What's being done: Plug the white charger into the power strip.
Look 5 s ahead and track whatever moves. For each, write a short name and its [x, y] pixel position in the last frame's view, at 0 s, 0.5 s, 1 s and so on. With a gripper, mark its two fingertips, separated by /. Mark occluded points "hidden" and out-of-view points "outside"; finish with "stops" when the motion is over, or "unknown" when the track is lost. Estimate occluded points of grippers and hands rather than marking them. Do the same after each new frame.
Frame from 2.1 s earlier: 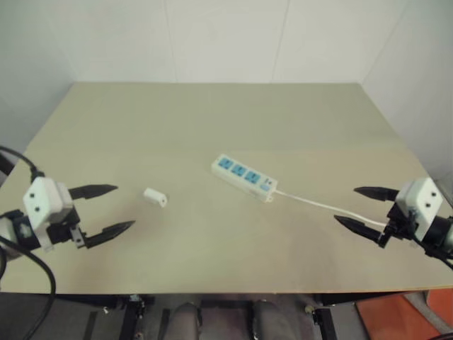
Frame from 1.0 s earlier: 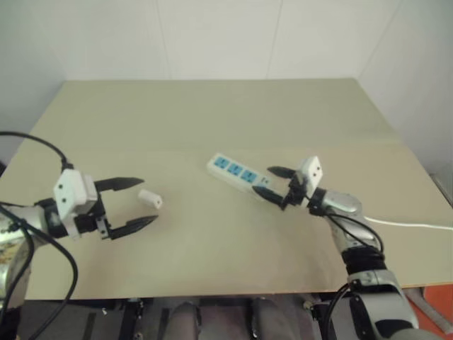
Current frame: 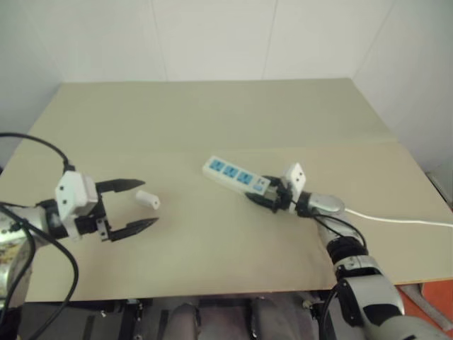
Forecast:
white power strip with blue sockets: [236, 178] [218, 214] [211, 226] [210, 225] [208, 225] [207, 223] [208, 222] [209, 221] [209, 220] [206, 221] [205, 224]
white charger: [147, 199] [146, 199] [146, 199] [146, 199] [146, 199] hidden hidden hidden [190, 182] [237, 186] [229, 196]
left gripper: [146, 183]/[159, 218] [133, 181]/[136, 217] [136, 181]/[130, 215] [143, 184]/[128, 212] [151, 186]/[127, 210] [162, 191]/[144, 212] [160, 193]/[147, 210] [164, 192]/[156, 205] [199, 177]/[193, 190] [249, 177]/[248, 191] [241, 187]/[240, 200]
right gripper: [258, 176]/[245, 193] [243, 202]/[237, 227] [236, 210]/[233, 238] [235, 210]/[231, 238] [234, 210]/[229, 237] [233, 210]/[228, 237] [233, 209]/[228, 236] [234, 209]/[228, 235] [235, 209]/[229, 235] [231, 209]/[226, 236] [231, 211]/[226, 238]

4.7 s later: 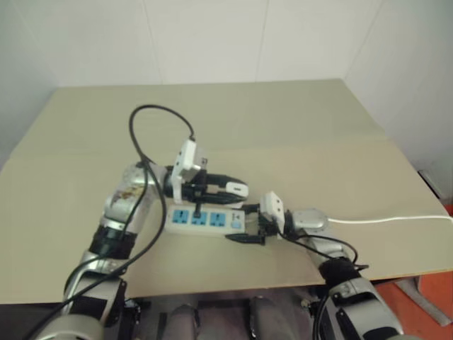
white power strip with blue sockets: [205, 221] [205, 226] [205, 229] [206, 229] [206, 229] [205, 230] [203, 230] [202, 230] [205, 230] [211, 229] [216, 228]
white charger: [236, 195] [225, 198] [222, 209] [222, 213] [221, 217] [221, 222] [216, 224] [214, 225] [216, 225] [223, 225] [228, 225]
left gripper: [248, 186]/[246, 199] [237, 188]/[236, 201] [234, 198]/[232, 211] [232, 203]/[232, 215] [231, 207]/[232, 219] [230, 212]/[231, 224] [225, 215]/[226, 227] [222, 217]/[223, 229] [211, 211]/[214, 236] [193, 202]/[193, 234] [162, 200]/[162, 235]
right gripper: [231, 209]/[225, 236] [231, 212]/[226, 240] [231, 212]/[226, 241] [231, 212]/[227, 241] [231, 212]/[227, 241] [231, 212]/[226, 242] [228, 213]/[225, 242] [227, 214]/[224, 242] [229, 213]/[225, 242] [243, 213]/[241, 241] [280, 210]/[277, 238]

